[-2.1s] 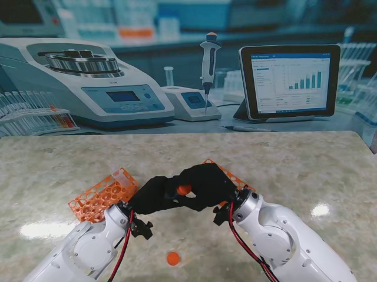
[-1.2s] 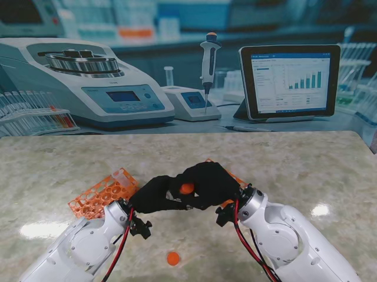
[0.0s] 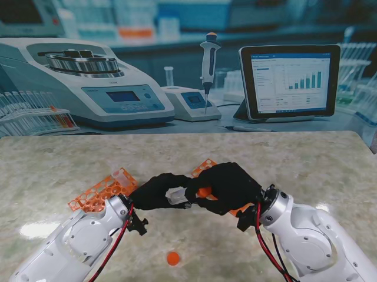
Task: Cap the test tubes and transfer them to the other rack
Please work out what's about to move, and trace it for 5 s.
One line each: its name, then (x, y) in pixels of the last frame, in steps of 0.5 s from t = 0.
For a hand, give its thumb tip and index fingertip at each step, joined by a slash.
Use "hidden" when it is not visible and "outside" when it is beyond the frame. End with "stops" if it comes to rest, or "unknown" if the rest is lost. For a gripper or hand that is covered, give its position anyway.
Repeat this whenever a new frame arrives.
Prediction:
clear test tube with orange cap: (190, 195) (201, 197) (214, 195) (224, 186) (226, 179) (219, 176) (219, 175) (218, 172) (216, 169) (214, 172) (212, 174)
left black-gloved robot hand: (189, 206)/(194, 186) (186, 202)/(195, 188) (183, 200)/(192, 187) (180, 199)/(189, 186) (179, 199)/(188, 187) (178, 199)/(187, 187) (177, 199)/(186, 186) stops
right black-gloved robot hand: (195, 201)/(189, 197) (206, 202)/(200, 200) (217, 199)/(211, 197) (227, 189)/(221, 188) (228, 181)/(223, 179) (224, 178)/(219, 177) (221, 176)/(215, 175) (220, 172)/(214, 171) (217, 170)/(211, 169) (216, 173)/(210, 173) (207, 177)/(203, 171)

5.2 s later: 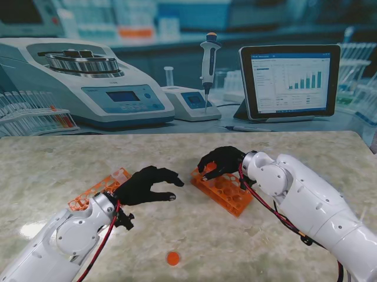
left black-gloved robot hand: (174, 197)/(183, 185) (172, 196)/(181, 182) (166, 194)/(174, 179) (159, 192)/(167, 176) (138, 190)/(145, 173) (116, 194)/(121, 176) (104, 199)/(107, 182) (107, 204)/(110, 187) (115, 203)/(117, 186) (122, 201)/(126, 184) (125, 198)/(131, 185)
right black-gloved robot hand: (204, 179)/(200, 170) (207, 169)/(204, 157) (209, 188)/(205, 172) (211, 207)/(207, 188) (213, 214)/(209, 194) (214, 215)/(210, 195) (213, 215)/(210, 196) (213, 215)/(209, 196) (213, 215)/(209, 196) stops

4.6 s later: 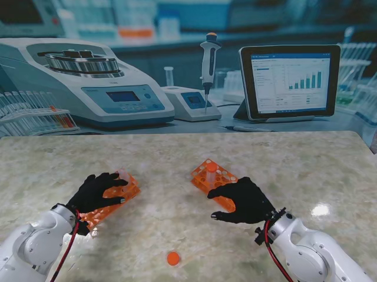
left black-gloved robot hand: (124, 200)/(127, 183) (126, 197)/(132, 186) (128, 194)/(135, 188) (128, 193)/(135, 187) (127, 191)/(131, 188) (124, 192)/(126, 187) (120, 193)/(122, 183) (118, 195)/(120, 180) (119, 196)/(120, 180) stops

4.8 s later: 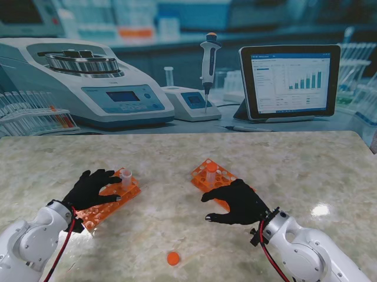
left black-gloved robot hand: (120, 198)/(121, 180) (121, 200)/(123, 180) (123, 201)/(125, 181) (127, 203)/(129, 182) (129, 201)/(133, 183) (130, 199)/(136, 187) (128, 197)/(135, 191) (125, 196)/(131, 191) (120, 194)/(121, 191) (114, 197)/(113, 190) (116, 199)/(117, 181)

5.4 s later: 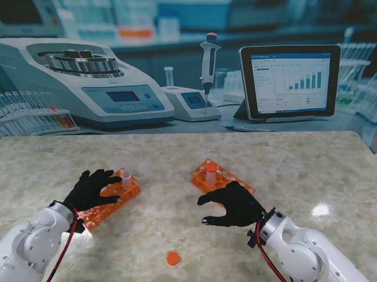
left black-gloved robot hand: (121, 199)/(121, 179) (124, 197)/(123, 177) (127, 197)/(125, 176) (126, 198)/(125, 176) (126, 199)/(124, 176) (126, 200)/(124, 176) (118, 200)/(117, 176) (117, 197)/(114, 176) (121, 193)/(119, 172) (127, 192)/(125, 169) (131, 192)/(130, 170)

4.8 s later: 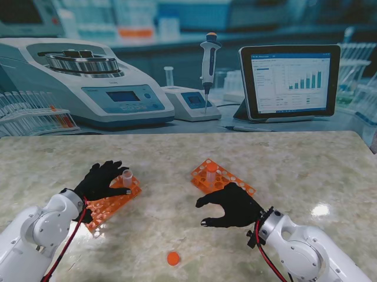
left black-gloved robot hand: (130, 192)/(128, 169) (132, 192)/(132, 173) (133, 192)/(135, 177) (134, 192)/(138, 180) (131, 190)/(134, 179) (131, 190)/(134, 177) (131, 191)/(134, 174) (131, 189)/(136, 177) (132, 188)/(135, 179) (130, 186)/(132, 177) (130, 182)/(130, 173)
right black-gloved robot hand: (201, 223)/(197, 206) (201, 224)/(196, 207) (201, 224)/(196, 207) (200, 224)/(196, 207) (200, 224)/(195, 207) (199, 225)/(194, 208) (199, 226)/(193, 210) (198, 227)/(192, 210) (196, 227)/(191, 211) stops

